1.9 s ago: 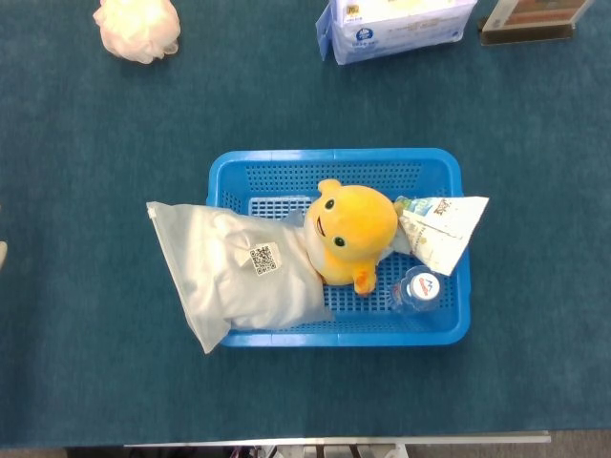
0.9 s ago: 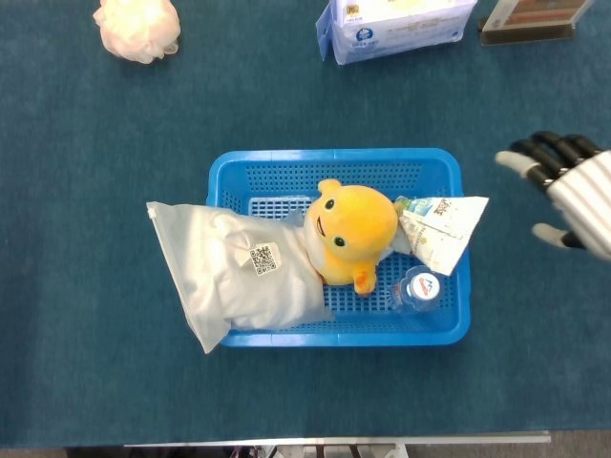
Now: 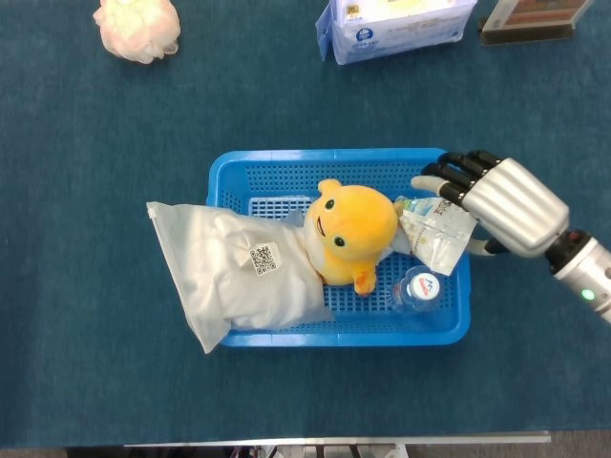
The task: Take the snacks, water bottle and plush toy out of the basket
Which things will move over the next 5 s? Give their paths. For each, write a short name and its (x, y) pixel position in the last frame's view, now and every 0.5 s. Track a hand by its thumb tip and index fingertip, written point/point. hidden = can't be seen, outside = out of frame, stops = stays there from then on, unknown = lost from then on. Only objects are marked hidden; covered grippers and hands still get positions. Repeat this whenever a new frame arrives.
white snack packet: (433, 232) (433, 232) (432, 232) (432, 230) (432, 226) (432, 209) (499, 201) (573, 202) (597, 207) (578, 167) (578, 167)
right robot hand: (463, 243)/(414, 182) (452, 239)/(403, 198) (448, 235)/(414, 205) (445, 232)/(426, 213) (445, 226)/(429, 212) (452, 214)/(434, 196) (532, 208)/(515, 188) (609, 206)/(594, 185) outside (539, 235)/(494, 160) (482, 267)/(426, 212)

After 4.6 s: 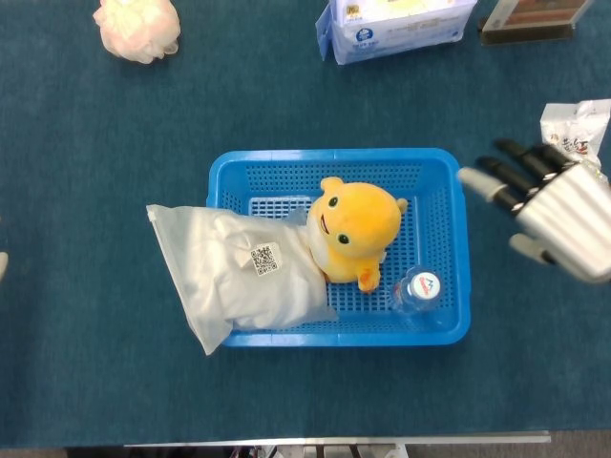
clear water bottle: (415, 291) (415, 291) (415, 291) (415, 291) (415, 291) (415, 291) (418, 291) (420, 280) (434, 259) (493, 255) (541, 268)
right robot hand: (514, 240)/(461, 175) (474, 273)/(417, 221) (449, 297)/(389, 255) (444, 308)/(387, 268) (443, 313)/(389, 274) (438, 311)/(391, 274) (435, 313)/(397, 278) (436, 304)/(404, 265) (453, 288)/(424, 243) (510, 288)/(487, 237) (566, 294)/(544, 235)

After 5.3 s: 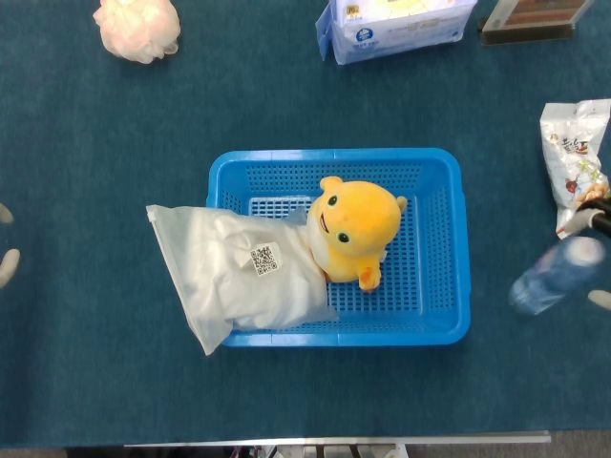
clear water bottle: (555, 276) (551, 284) stops
yellow plush toy: (353, 231) (355, 231) (355, 231) (355, 231) (355, 231) (351, 232) (354, 228) (369, 214) (415, 198) (509, 181) (521, 198)
zip bag with white cloth: (241, 272) (241, 272) (241, 272) (241, 272) (241, 272) (241, 272) (244, 272) (250, 273) (255, 273) stops
left robot hand: (13, 254)/(9, 219) (13, 255)/(7, 220) (5, 259)/(3, 223) outside outside outside outside outside outside (7, 261)/(1, 229) (10, 261)/(5, 227)
right robot hand: (591, 296)/(565, 231) (559, 270)/(528, 189) (490, 244)/(451, 170) (438, 237)/(393, 168) (407, 235)/(358, 170) (390, 239)/(342, 177) (389, 238)/(348, 183) (404, 229)/(370, 179) (454, 227)/(425, 169) (548, 231)/(525, 165) (597, 239)/(585, 142)

